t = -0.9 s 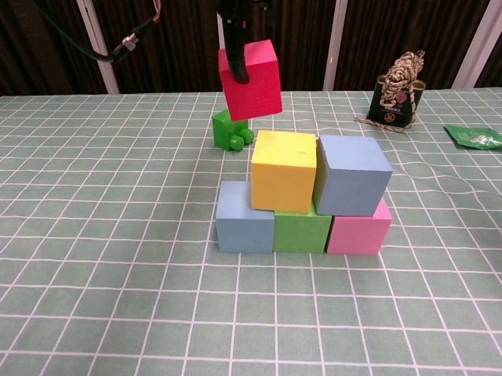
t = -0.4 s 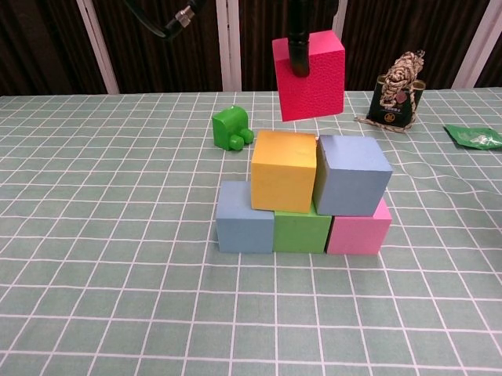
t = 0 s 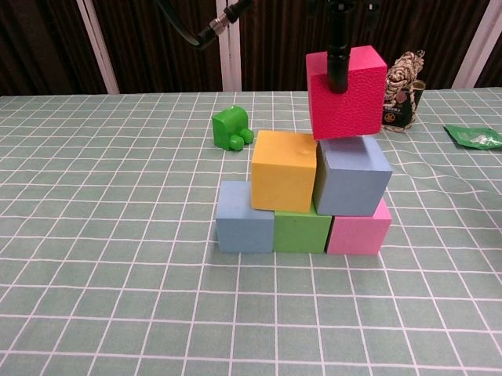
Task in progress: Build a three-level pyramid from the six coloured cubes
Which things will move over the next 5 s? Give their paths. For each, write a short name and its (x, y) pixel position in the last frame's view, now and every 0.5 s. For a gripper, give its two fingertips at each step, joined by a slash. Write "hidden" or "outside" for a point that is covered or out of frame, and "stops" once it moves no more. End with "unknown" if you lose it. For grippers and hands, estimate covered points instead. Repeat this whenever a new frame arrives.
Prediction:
red textured cube: (345, 92) (339, 107) (330, 112) (328, 117) (330, 117) (332, 117) (330, 118) stops
black robot gripper: (338, 92)/(330, 72) (332, 105)/(326, 83) (323, 109)/(319, 86) (321, 115)/(318, 91) (323, 115)/(319, 91) (325, 115)/(321, 91) (326, 115)/(322, 91) (331, 113)/(324, 86) (336, 108)/(327, 75) (347, 78)/(337, 45) outside

